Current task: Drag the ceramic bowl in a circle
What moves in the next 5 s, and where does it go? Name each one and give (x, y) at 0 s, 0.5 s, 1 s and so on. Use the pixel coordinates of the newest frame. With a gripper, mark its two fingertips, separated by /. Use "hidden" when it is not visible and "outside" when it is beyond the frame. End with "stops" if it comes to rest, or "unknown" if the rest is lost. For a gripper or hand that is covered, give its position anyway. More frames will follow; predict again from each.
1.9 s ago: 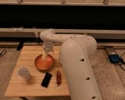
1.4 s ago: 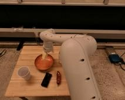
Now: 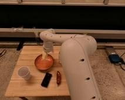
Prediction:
orange ceramic bowl: (44, 62) (44, 62) (44, 62) (43, 63) (43, 63) (44, 60) (44, 57) (40, 55) (34, 56) (30, 59) (33, 62)
robot's right gripper: (43, 60)/(51, 53) (44, 60)/(52, 53) (46, 61)/(53, 54) (47, 61)/(51, 57) (48, 59)/(50, 57) (48, 56)/(50, 54) (48, 53)/(50, 51) (44, 50)/(46, 49) (37, 50)/(39, 48) (34, 53)/(35, 51) (36, 56)/(38, 54)

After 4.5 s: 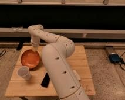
orange ceramic bowl: (30, 59) (33, 62) (37, 65) (44, 62) (46, 60) (41, 57) (36, 58) (31, 62) (33, 67) (40, 69) (47, 65)
translucent plastic cup: (24, 73) (24, 73) (24, 73) (24, 73) (24, 73) (24, 73) (24, 73) (23, 74) (23, 76) (22, 77) (22, 77)
robot's right gripper: (34, 53)/(35, 51) (36, 56)/(38, 54) (41, 58)/(43, 56) (48, 56)/(50, 54) (51, 54)/(52, 52) (45, 52)/(47, 50) (40, 52)/(42, 50) (33, 57)/(35, 55) (35, 59)/(37, 57) (43, 62)/(45, 60) (51, 58)/(52, 56)

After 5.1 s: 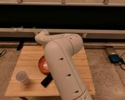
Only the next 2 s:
orange ceramic bowl: (48, 64) (46, 62) (43, 61) (41, 62) (41, 62)
robot's right gripper: (51, 58)/(53, 55) (49, 56)/(50, 54) (46, 55)/(49, 52) (42, 59)/(49, 52) (41, 59)/(48, 52)

